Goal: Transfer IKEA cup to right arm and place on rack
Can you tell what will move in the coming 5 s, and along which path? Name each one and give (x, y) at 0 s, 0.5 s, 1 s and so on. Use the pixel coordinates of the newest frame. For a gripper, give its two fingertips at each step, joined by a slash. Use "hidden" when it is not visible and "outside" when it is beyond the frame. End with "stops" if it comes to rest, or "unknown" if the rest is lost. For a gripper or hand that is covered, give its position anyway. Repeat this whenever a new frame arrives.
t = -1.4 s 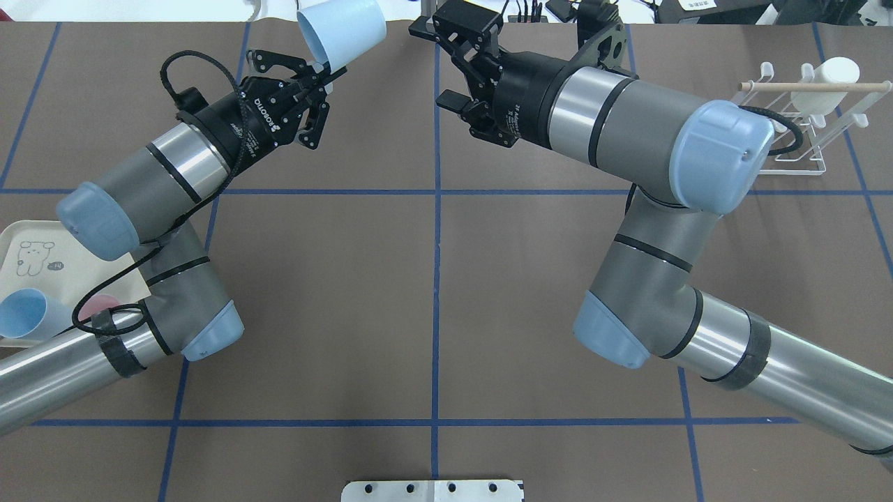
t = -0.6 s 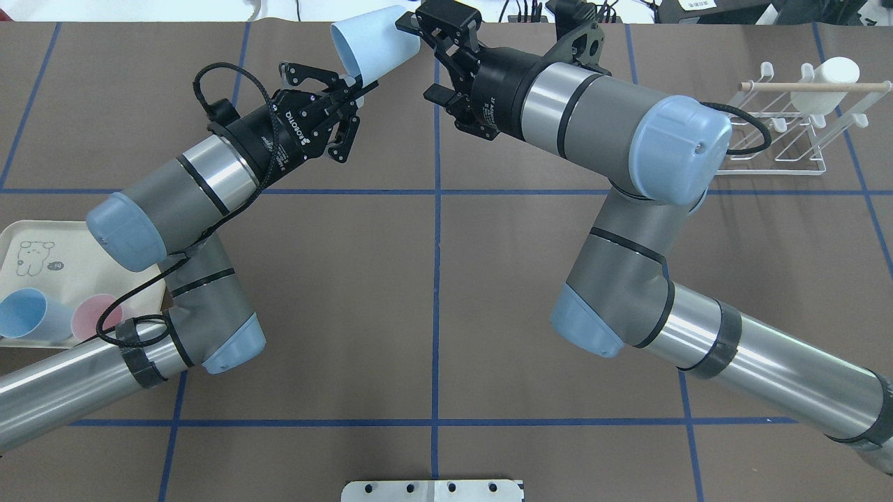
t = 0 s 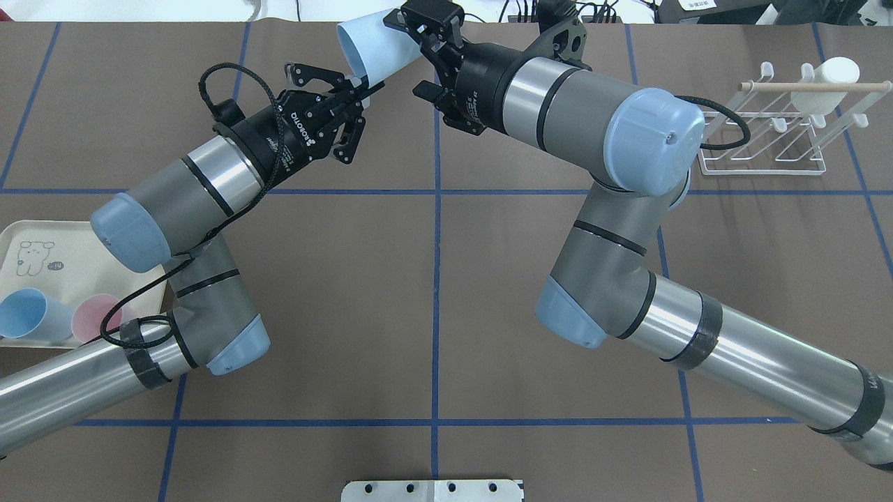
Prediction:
light blue cup: (381, 46) (384, 49) (387, 51) (391, 55) (397, 62) (399, 64) (400, 65) (405, 60) (447, 19) (543, 3) (637, 11)
robot's left gripper: (381, 78)/(380, 77) (383, 78)/(382, 76) (386, 79)/(385, 78) (393, 87)/(392, 86) (400, 92)/(399, 91) (402, 95)/(401, 93) (403, 98)/(402, 96) (410, 120)/(395, 85) (409, 139)/(381, 73) (403, 127)/(384, 65) (397, 115)/(404, 61)
robot's right gripper: (392, 21)/(418, 85) (394, 21)/(420, 84) (397, 20)/(422, 83) (397, 18)/(423, 81) (398, 17)/(423, 80) (398, 17)/(423, 81) (398, 18)/(422, 79) (402, 24)/(420, 70) outside/(458, 25) outside outside

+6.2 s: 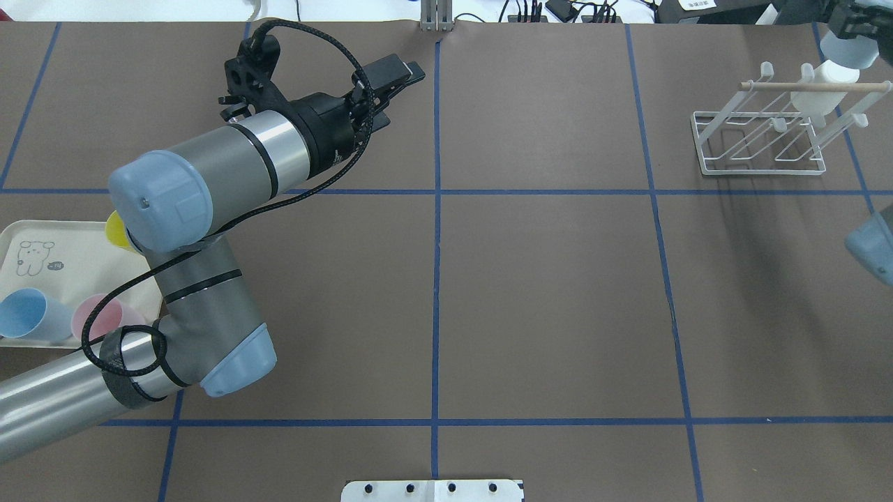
light blue cup: (850, 45) (876, 74) (882, 94) (878, 97) (874, 103) (871, 109) (874, 111) (876, 112) (873, 117) (863, 126) (854, 136)
robot's right gripper: (842, 6)/(890, 7) (875, 39)/outside (877, 60)/outside (871, 69)/outside (859, 82)/outside (859, 88)/outside (860, 90)/outside (865, 92)/outside (864, 91)/outside (858, 88)/outside (863, 61)/outside

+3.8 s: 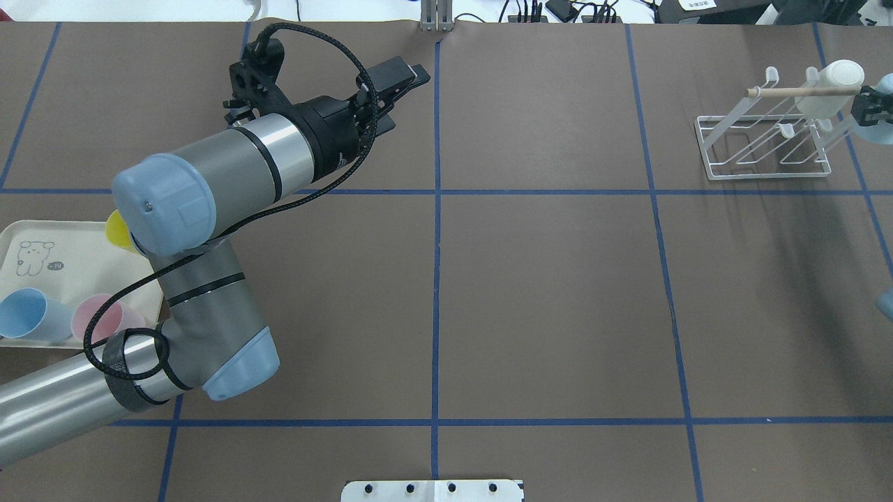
light blue cup: (878, 113) (868, 122) (858, 132) (850, 139) (850, 139) hidden (850, 139) stops
robot's left gripper: (392, 117)/(424, 74) (392, 117)/(424, 74) (392, 116)/(423, 73) (373, 102)/(404, 57) (268, 105)/(302, 73) (160, 141)/(199, 127) (116, 187)/(163, 189) (78, 187)/(127, 198) (68, 181)/(114, 192) stops
robot's right gripper: (864, 92)/outside (859, 90)/outside (861, 76)/outside (852, 29)/outside outside outside/(665, 29) (555, 27)/(589, 71) (538, 42)/(571, 86) stops

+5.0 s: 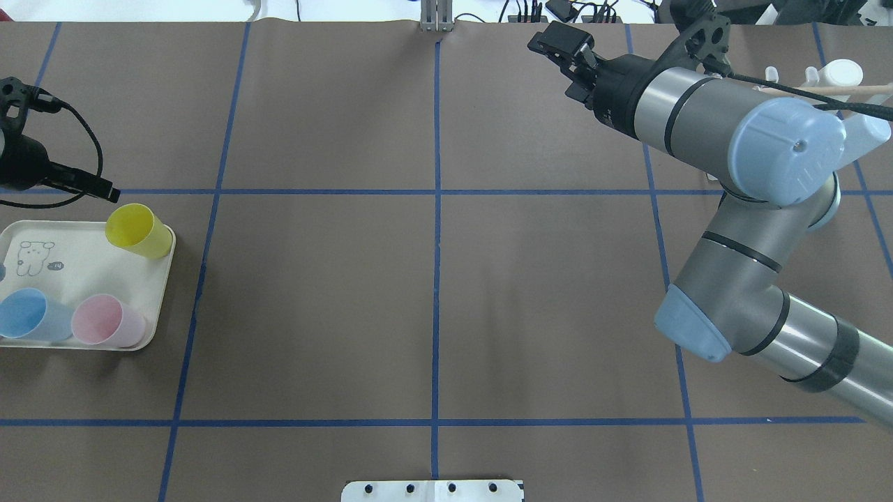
yellow cup: (138, 231) (138, 231) (138, 231) (138, 231) (132, 228) (111, 165) (150, 72) (202, 37) (261, 30) (321, 25) (354, 18)
robot's left gripper: (75, 187)/(120, 198) (91, 202)/(135, 215) (102, 219)/(140, 230) (124, 231)/(139, 235) (121, 226)/(122, 226) (86, 166)/(88, 166) (130, 81)/(131, 80) (185, 54)/(186, 54) (249, 52)/(250, 51) (321, 55)/(321, 53) (360, 52)/(359, 50)
robot's right gripper: (535, 44)/(569, 87) (535, 44)/(569, 87) (535, 44)/(569, 88) (535, 43)/(569, 86) (534, 42)/(568, 86) (534, 41)/(568, 85) (531, 38)/(565, 84) (530, 35)/(563, 82) (526, 29)/(556, 81) (517, 25)/(542, 83) (469, 46)/(492, 108)

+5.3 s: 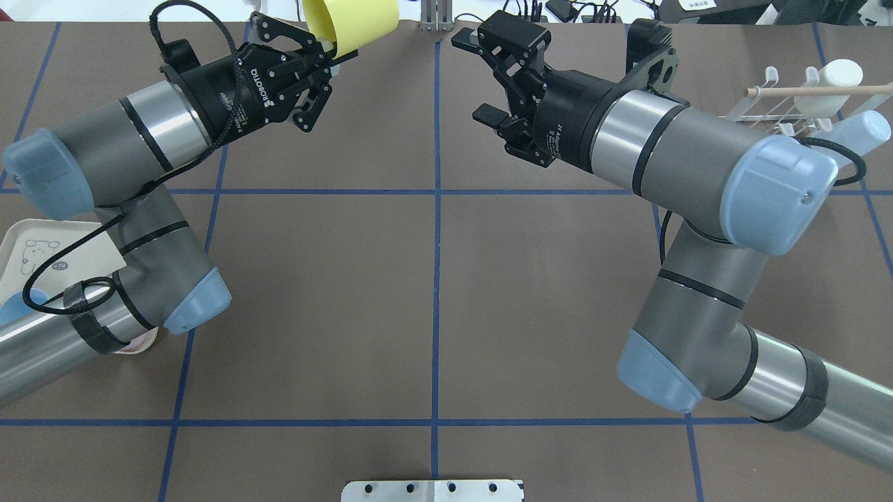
yellow cup: (352, 17) (376, 22) (395, 31) (403, 36) (407, 41) (414, 50) (419, 54) (423, 59) (428, 65) (430, 67) (435, 75)
robot's left gripper: (356, 48)/(355, 46) (378, 51)/(377, 49) (401, 65)/(401, 63) (406, 69)/(406, 67) (410, 73)/(410, 71) (416, 81)/(416, 80) (423, 86)/(422, 84) (429, 94)/(428, 92) (435, 96)/(434, 94) (436, 97)/(435, 95) (440, 104)/(439, 102)
robot's right gripper: (460, 41)/(478, 108) (449, 39)/(467, 107) (442, 36)/(460, 104) (441, 30)/(458, 100) stops

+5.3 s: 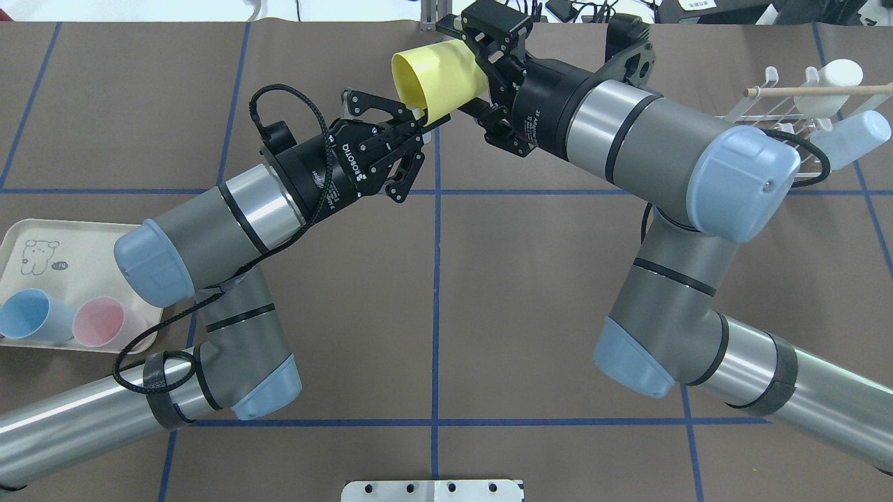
yellow cup: (440, 79) (440, 81) (435, 80) (451, 55) (520, 28) (629, 36) (750, 57) (846, 80) (857, 92) (851, 96) (848, 98)
robot's left gripper: (446, 110)/(445, 108) (448, 112)/(447, 110) (453, 127)/(443, 96) (449, 152)/(423, 80) (446, 153)/(423, 81) (438, 148)/(442, 89) (417, 125)/(436, 72) stops
robot's right gripper: (444, 26)/(460, 97) (444, 26)/(460, 97) (443, 34)/(453, 86) (459, 6)/(467, 62) outside/(533, 16) outside/(654, 11) (753, 21)/(784, 40) (841, 55)/(888, 61) (845, 69)/(892, 74) (834, 70)/(881, 75) (827, 77)/(873, 83)

